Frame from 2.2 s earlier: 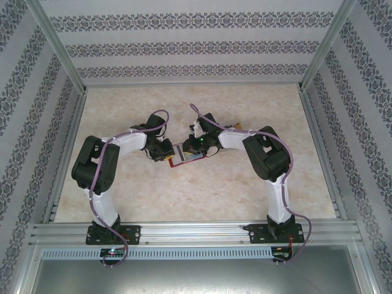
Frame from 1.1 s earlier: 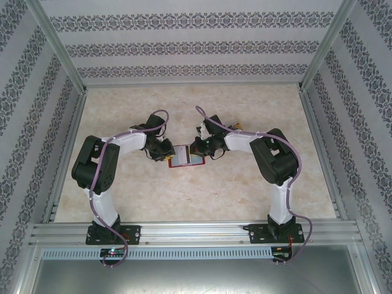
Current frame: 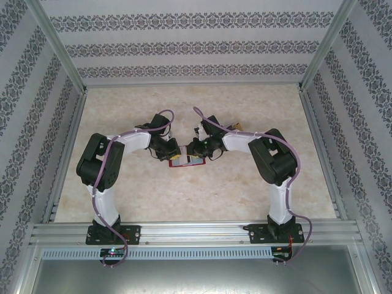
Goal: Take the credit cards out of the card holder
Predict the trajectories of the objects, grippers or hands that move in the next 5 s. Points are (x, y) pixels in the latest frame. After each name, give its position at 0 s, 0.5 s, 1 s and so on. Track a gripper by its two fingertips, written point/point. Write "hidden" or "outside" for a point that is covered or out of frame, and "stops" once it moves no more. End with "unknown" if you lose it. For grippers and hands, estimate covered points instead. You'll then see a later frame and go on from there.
white card with black stripe: (184, 156) (186, 153) (209, 128) (228, 130) (225, 134) (224, 136) (224, 137) hidden hidden hidden hidden
robot's left gripper: (178, 157)/(180, 156) (177, 156)/(181, 154) (167, 144)/(177, 139) (140, 147)/(160, 139) (141, 147)/(161, 140) (143, 149)/(163, 141) (143, 150)/(163, 142) (142, 154)/(160, 146) (158, 154)/(165, 150) (168, 160)/(172, 158) (170, 158)/(174, 156)
robot's right gripper: (187, 154)/(190, 155) (189, 151)/(190, 151) (211, 129)/(212, 129) (230, 129)/(230, 129) (227, 132)/(227, 132) (226, 135)/(229, 135) (216, 129)/(226, 129) (181, 156)/(190, 154) (184, 158)/(191, 157) stops

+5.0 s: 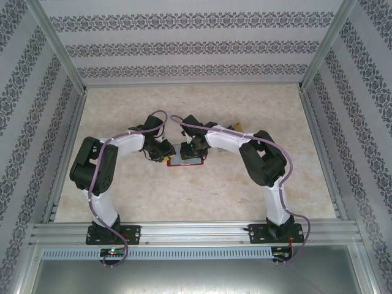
robot's left gripper: (170, 158)/(174, 156) (170, 158)/(174, 156) (176, 156)/(176, 156) (178, 153)/(179, 153) (179, 152)/(182, 151) (191, 154)/(197, 150) (188, 153)/(195, 149) (186, 156)/(191, 154) (186, 157)/(192, 154) (190, 156)/(192, 155) (188, 155)/(189, 155)
robot's right gripper: (185, 157)/(191, 157) (185, 157)/(190, 157) (187, 157)/(190, 157) (189, 156)/(192, 156) (193, 155)/(199, 156) (201, 150)/(207, 151) (203, 149)/(208, 150) (198, 155)/(203, 155) (196, 156)/(201, 156) stops

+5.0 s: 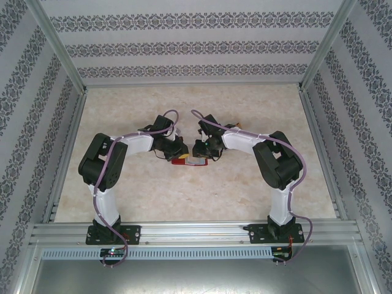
pale pink patterned card: (193, 155) (191, 155) (190, 155) (188, 155) (185, 154) (185, 154) (183, 154) (186, 145) (190, 136) (201, 128) (219, 134)
robot's left gripper: (188, 155)/(189, 155) (185, 156)/(187, 155) (185, 158)/(185, 157) (180, 157)/(180, 157) (180, 157)/(180, 157) (180, 156)/(184, 154) (178, 154)/(178, 154) (180, 137)/(180, 137) (186, 130)/(186, 130) (171, 141)/(182, 133) (157, 149)/(174, 139)
robot's right gripper: (196, 156)/(200, 156) (195, 156)/(199, 157) (195, 156)/(199, 157) (194, 156)/(199, 156) (189, 153)/(193, 154) (187, 156)/(191, 156) (188, 156)/(193, 156) (190, 133)/(198, 138) (189, 124)/(193, 129) (203, 127)/(203, 127) (225, 131)/(225, 131)

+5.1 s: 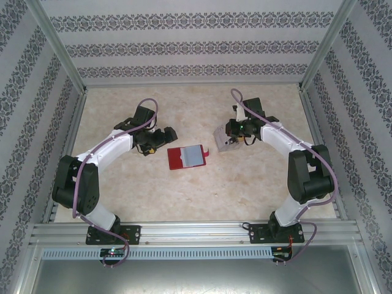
robot's left gripper: (157, 149)/(174, 140) (157, 150)/(175, 141) (158, 150)/(175, 141) (166, 155)/(180, 147) (173, 157)/(179, 153) (174, 159)/(178, 157) (175, 159)/(177, 158) (175, 159)/(178, 157) (172, 150)/(182, 145) (142, 133)/(163, 126) (106, 142)/(128, 134)
robot's right gripper: (227, 130)/(227, 130) (228, 133)/(228, 133) (225, 133)/(231, 134) (195, 145)/(203, 145) (195, 157)/(201, 157) (197, 156)/(203, 156) (194, 158)/(197, 158) (190, 156)/(192, 156) (190, 150)/(196, 150) (205, 132)/(222, 133) (256, 112)/(281, 118)

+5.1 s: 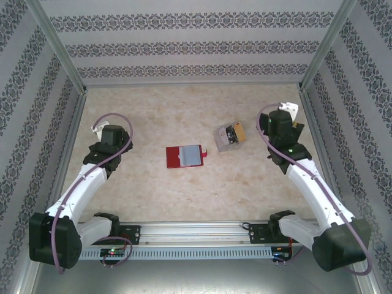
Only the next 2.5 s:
robot's left gripper: (100, 146)/(123, 138) (91, 149)/(113, 141) (104, 143)/(126, 141) (108, 140)/(129, 138) (113, 142)/(133, 141) (112, 137)/(133, 136)
robot's right gripper: (267, 116)/(292, 123) (283, 142)/(305, 150) (266, 136)/(288, 140) (259, 134)/(280, 136) stops

